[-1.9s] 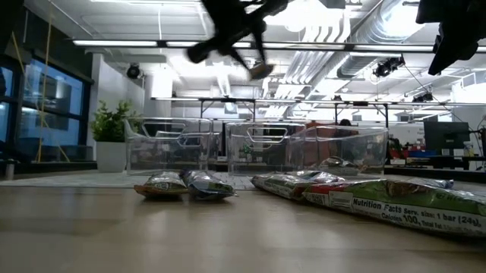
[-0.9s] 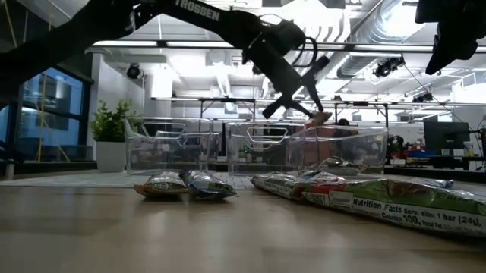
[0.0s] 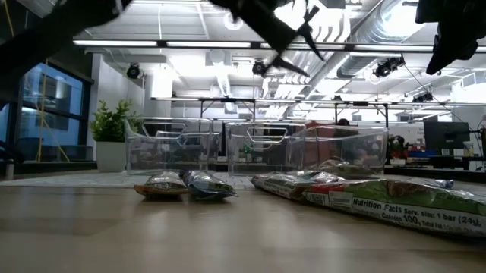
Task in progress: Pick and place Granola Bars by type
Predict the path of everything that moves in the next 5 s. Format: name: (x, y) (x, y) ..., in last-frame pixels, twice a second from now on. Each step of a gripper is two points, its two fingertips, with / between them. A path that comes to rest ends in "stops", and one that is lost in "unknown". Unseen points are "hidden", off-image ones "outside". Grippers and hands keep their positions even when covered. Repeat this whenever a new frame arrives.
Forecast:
orange and green granola bar: (163, 185) (163, 185) (163, 185) (163, 185) (163, 185) (163, 185) (164, 184) (199, 140) (254, 67) (290, 52) (327, 88)
robot's left gripper: (310, 75)/(324, 60) (221, 30)/(243, 23) (198, 79)/(234, 73) (153, 154)/(197, 153) (137, 176)/(179, 176) (148, 193)/(189, 192) (144, 192)/(182, 191) (159, 184)/(177, 184) (239, 74)/(250, 70) (287, 50)/(293, 44) (327, 94)/(332, 88)

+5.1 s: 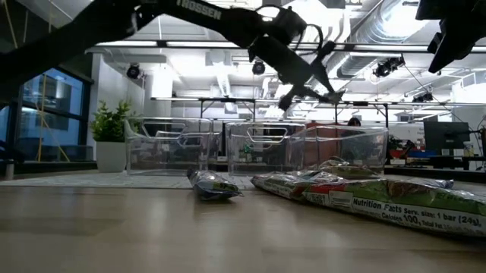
orange and green granola bar: (334, 97) (334, 126) (335, 156) (335, 162) stops
robot's left gripper: (330, 100)/(335, 94) (323, 111)/(331, 104) (325, 86)/(340, 66) (239, 40)/(258, 29) (175, 36)/(197, 33) (147, 87)/(171, 70) (134, 143)/(156, 117) (119, 148)/(135, 120) (115, 150)/(129, 123) stops
robot's right gripper: (432, 71)/(432, 71) (433, 71)/(433, 71) (433, 71)/(433, 71) (433, 71)/(433, 71) (432, 63)/(432, 63) (427, 53)/(427, 53) outside (328, 11)/(328, 11) (339, 91)/(339, 91) (308, 117)/(322, 125) (310, 171)/(328, 175)

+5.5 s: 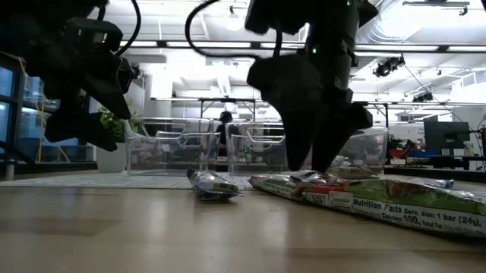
red and green granola bar: (313, 180) (314, 180) (311, 155) (299, 132) (283, 123) (269, 136) (263, 168) stops
robot's right gripper: (293, 174)/(313, 178) (301, 196)/(320, 196) (302, 166)/(312, 169) (268, 89)/(273, 93) (265, 98)/(269, 101) (264, 113)/(268, 117) (249, 88)/(255, 99) (268, 54)/(277, 69) (283, 121)/(297, 129) (269, 146)/(286, 156) (271, 148)/(294, 160)

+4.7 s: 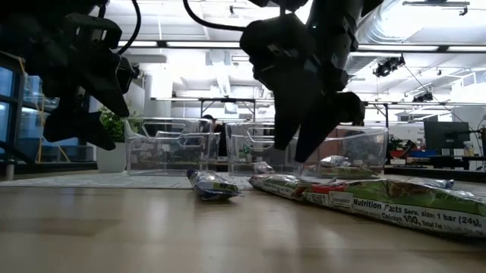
red and green granola bar: (283, 187) (283, 187) (282, 187) (275, 187) (275, 187) (275, 187) (263, 134) (254, 82) (264, 98) (271, 123) (271, 138)
robot's right gripper: (277, 150)/(295, 160) (272, 170)/(295, 179) (265, 185)/(291, 195) (244, 179)/(270, 191) (248, 198)/(273, 208) (256, 200)/(271, 206) (241, 143)/(250, 150) (232, 60)/(237, 67) (260, 99)/(264, 102) (262, 122)/(266, 124) (262, 121)/(266, 125)

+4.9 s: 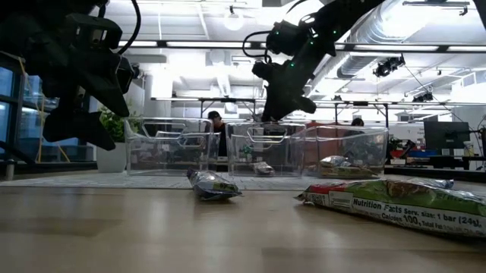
red and green granola bar: (271, 130) (273, 169) stops
robot's right gripper: (262, 122)/(265, 124) (252, 104)/(261, 114) outside (410, 10)/(386, 31) outside outside outside outside outside outside (305, 46)/(299, 50)

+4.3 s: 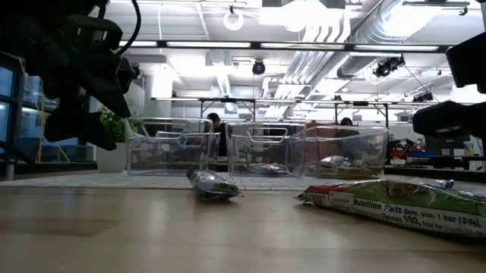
red and green granola bar: hidden hidden (267, 69) (267, 97) (266, 134) (263, 162) (263, 168) stops
robot's right gripper: outside (441, 103)/(415, 107) (252, 49)/(256, 52) (254, 97)/(259, 99) (259, 133)/(265, 135) (255, 127)/(263, 131) outside/(262, 15) outside/(340, 8) (371, 108)/(387, 118) (347, 101)/(364, 121) (366, 162)/(405, 187)

